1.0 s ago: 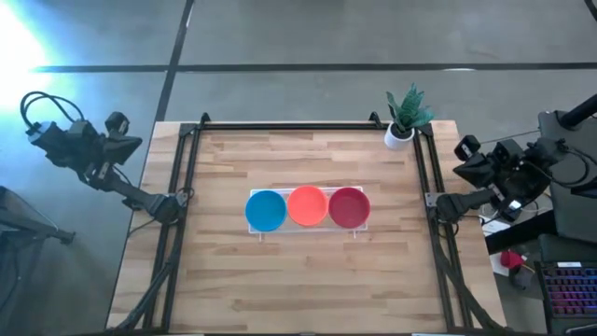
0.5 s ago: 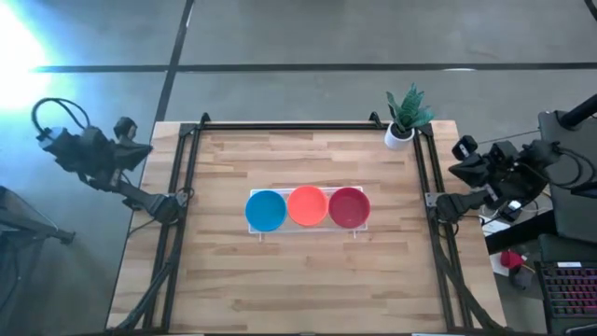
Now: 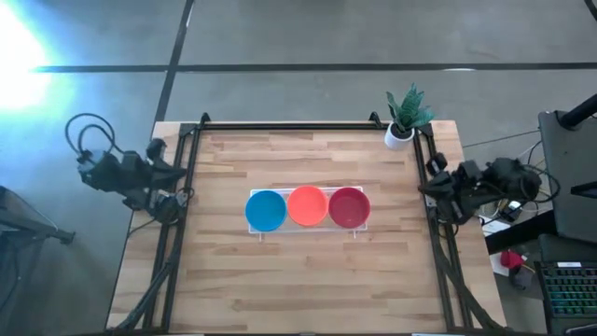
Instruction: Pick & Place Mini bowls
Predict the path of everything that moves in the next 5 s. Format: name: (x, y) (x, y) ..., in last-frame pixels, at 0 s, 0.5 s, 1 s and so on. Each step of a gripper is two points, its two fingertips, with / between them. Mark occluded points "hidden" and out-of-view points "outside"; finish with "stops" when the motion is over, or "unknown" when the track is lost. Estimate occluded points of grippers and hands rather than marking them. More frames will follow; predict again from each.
robot's left gripper: (190, 174)/(190, 174) (213, 191)/(213, 191) (228, 204)/(228, 204) (232, 210)/(232, 210) stops
robot's right gripper: (420, 188)/(420, 188) (397, 205)/(397, 205) (389, 213)/(389, 213) (385, 219)/(385, 219) stops

